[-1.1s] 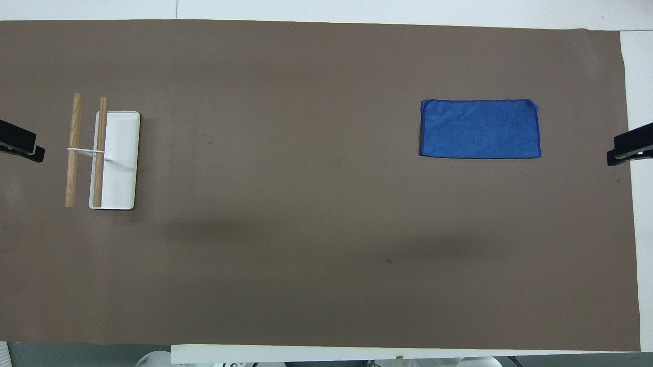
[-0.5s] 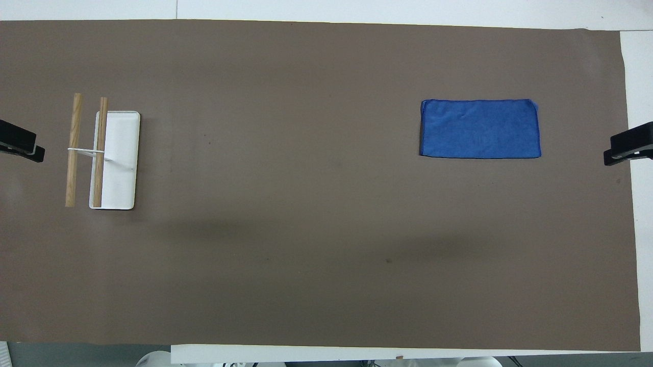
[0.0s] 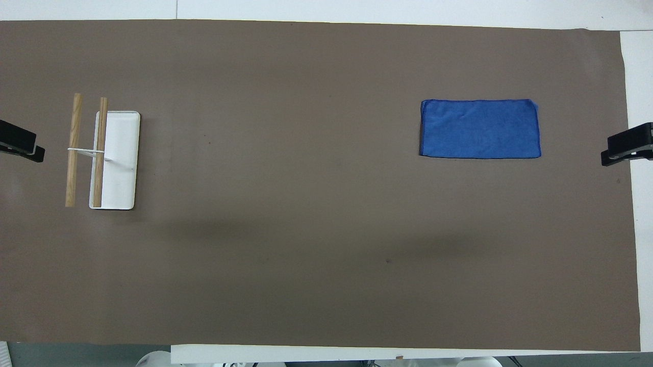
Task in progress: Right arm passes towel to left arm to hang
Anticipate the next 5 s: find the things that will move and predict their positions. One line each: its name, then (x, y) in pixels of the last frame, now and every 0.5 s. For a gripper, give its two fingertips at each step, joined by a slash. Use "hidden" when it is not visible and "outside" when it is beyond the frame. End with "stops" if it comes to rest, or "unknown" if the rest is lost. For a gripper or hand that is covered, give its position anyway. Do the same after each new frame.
blue towel: (480, 128) (480, 128) (480, 128) (480, 128) (480, 128) (480, 129) (478, 132) (457, 129) (413, 126) (335, 134) (279, 138)
robot's left gripper: (42, 152)/outside (42, 152)/outside (42, 152)/outside (42, 152)/outside (42, 152)/outside (42, 152)/outside (42, 153)/outside (29, 155)/outside (139, 128)/(100, 163) (194, 115)/(172, 160) (228, 120)/(211, 166)
robot's right gripper: outside/(606, 158) (599, 135)/(546, 134) (513, 127)/(476, 122) (501, 137)/(468, 137) (497, 144)/(468, 144) (494, 148)/(470, 149) (484, 149)/(482, 149) (480, 138)/(478, 138) (427, 126)/(425, 125) (345, 122)/(343, 120) (288, 127)/(287, 125)

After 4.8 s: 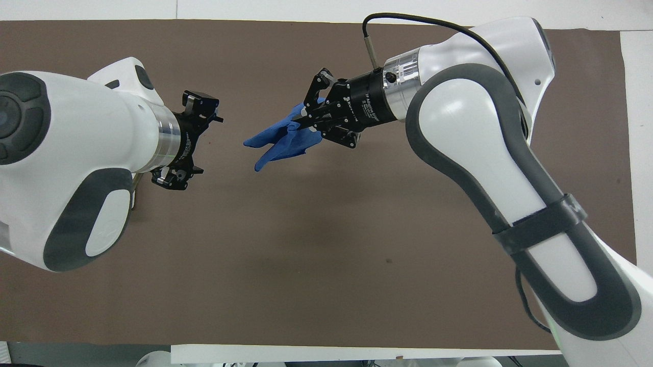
blue towel: (288, 137) (261, 142) (259, 143) (264, 142) (223, 150) (173, 141) (139, 136) (92, 135) (86, 138) (96, 139) (100, 139)
robot's left gripper: (218, 119)/(200, 165) (241, 122)/(225, 164) (239, 140)/(237, 145) (231, 135)/(231, 136) (202, 135)/(202, 136) (147, 119)/(146, 120) (96, 111)/(96, 112) (29, 113)/(29, 114) (4, 125)/(3, 126) (13, 130)/outside outside
robot's right gripper: (300, 125)/(299, 123) (273, 128)/(272, 125) (268, 129)/(267, 126) (278, 135)/(270, 121) (385, 135)/(346, 119) (543, 116)/(496, 109) (645, 138)/(580, 134) outside/(599, 147) outside/(606, 153) stops

